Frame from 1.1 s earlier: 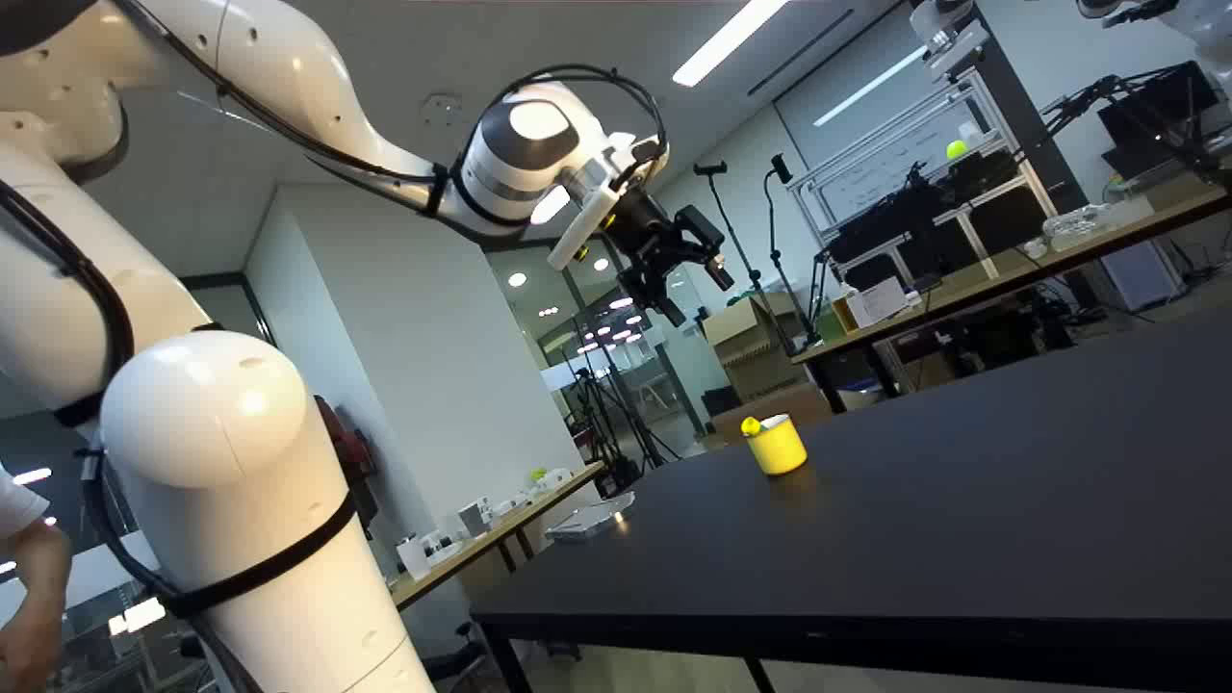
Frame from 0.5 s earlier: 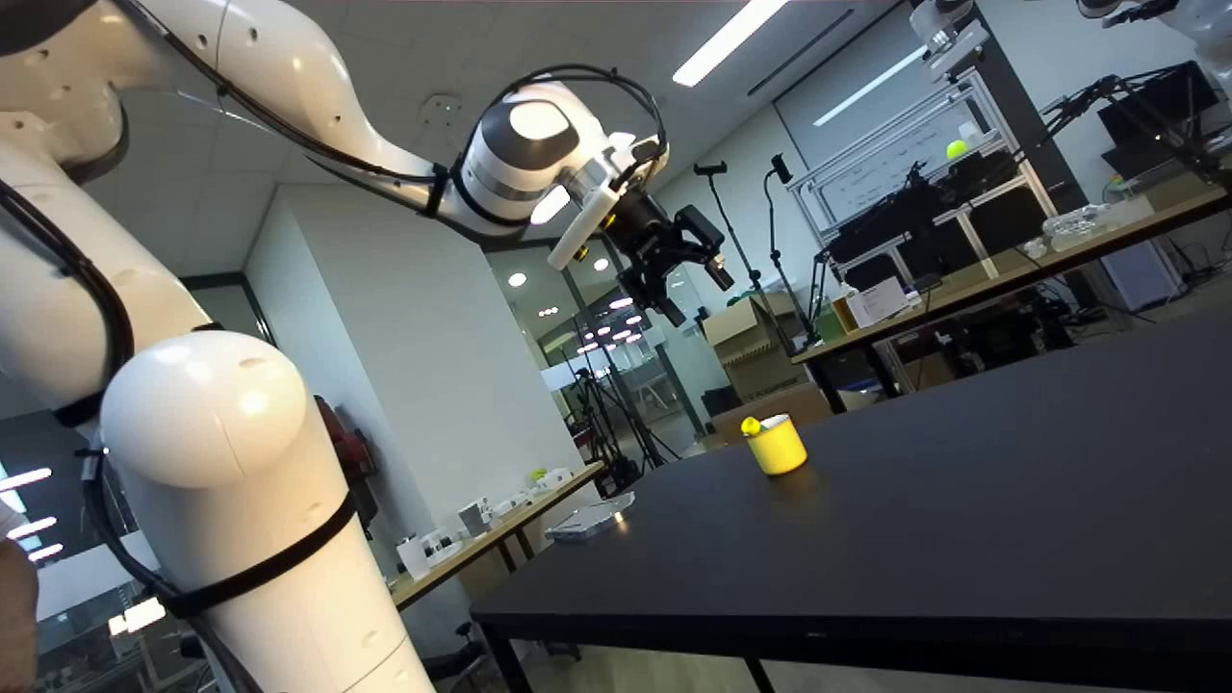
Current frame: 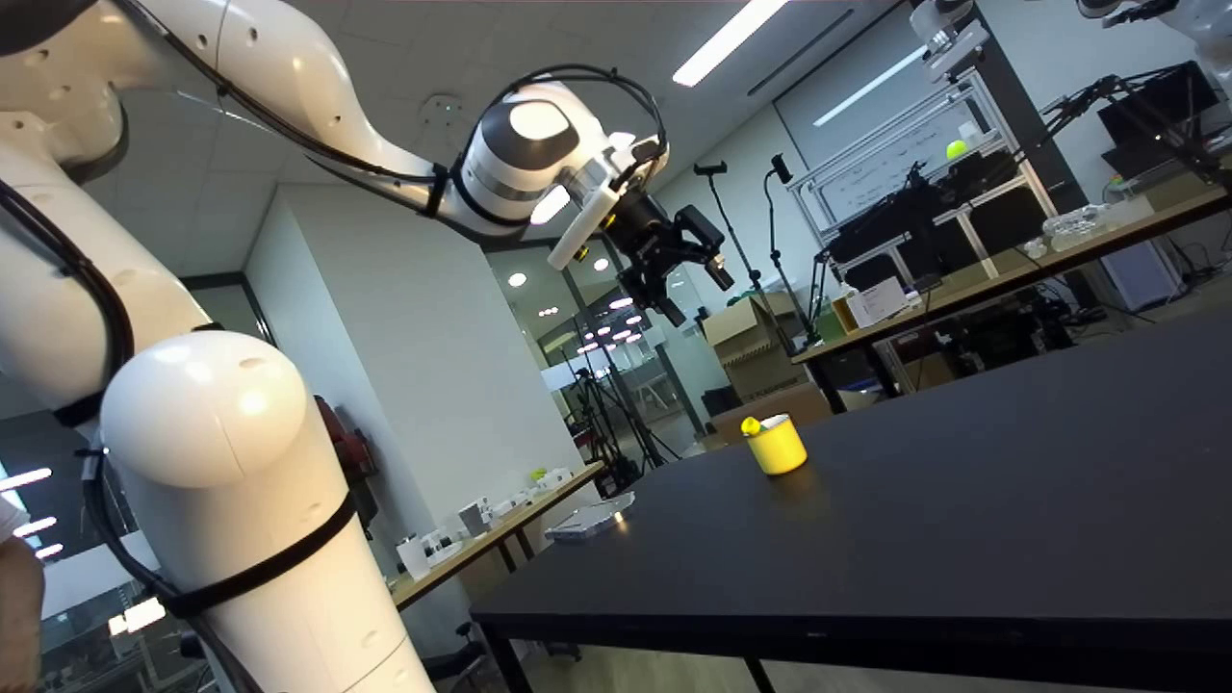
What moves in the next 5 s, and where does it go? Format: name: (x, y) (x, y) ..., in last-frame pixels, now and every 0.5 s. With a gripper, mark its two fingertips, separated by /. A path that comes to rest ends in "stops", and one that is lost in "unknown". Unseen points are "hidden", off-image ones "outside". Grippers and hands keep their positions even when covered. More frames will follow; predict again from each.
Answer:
gripper: (728, 286)/(684, 320) (728, 286)/(684, 320) (729, 286)/(685, 321) (749, 323)/(702, 355) (774, 342)/(730, 371) (763, 369)/(722, 393) (761, 381)/(720, 402) (765, 392)/(724, 413) (768, 411)/(730, 429) (762, 426)/(744, 433) (761, 416)/(746, 422)

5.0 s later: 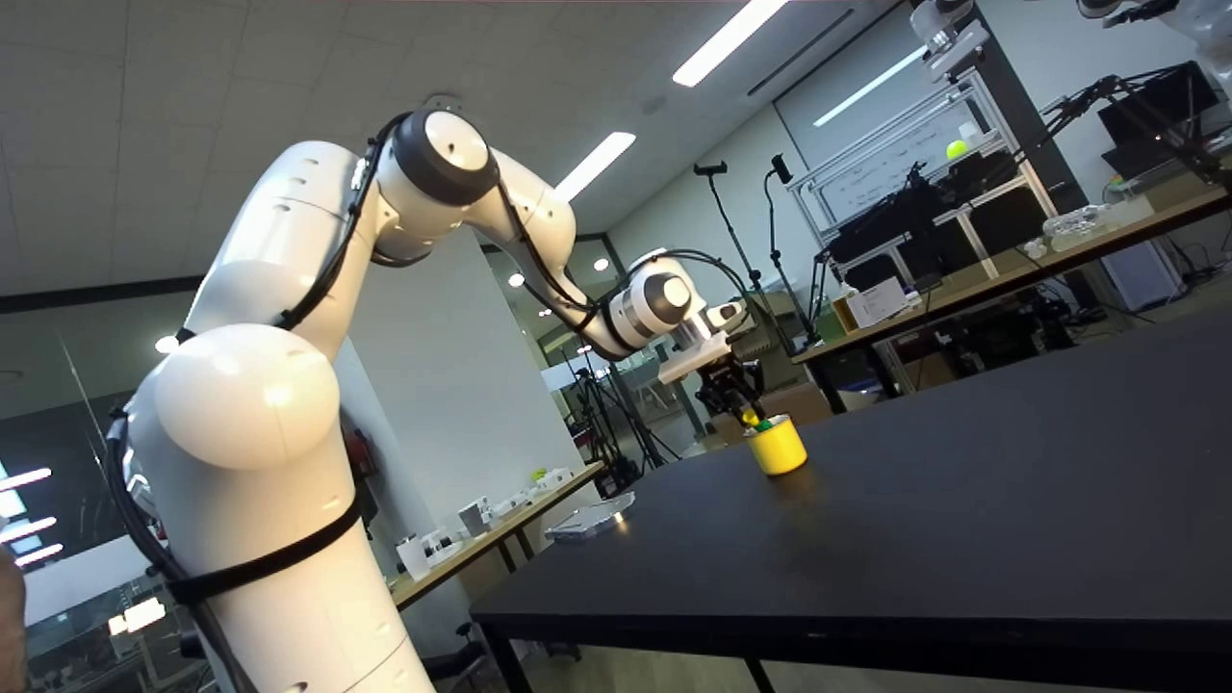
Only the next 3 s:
green and yellow glue stick: (770, 437) (800, 405) (829, 373) (846, 382) (854, 420) (855, 442) (852, 453)
gripper: (761, 416)/(746, 422) (753, 362)/(738, 369) (803, 329)/(787, 340) (840, 353)/(821, 361) (850, 392)/(830, 396) (845, 423)/(825, 424) (844, 431)/(819, 431)

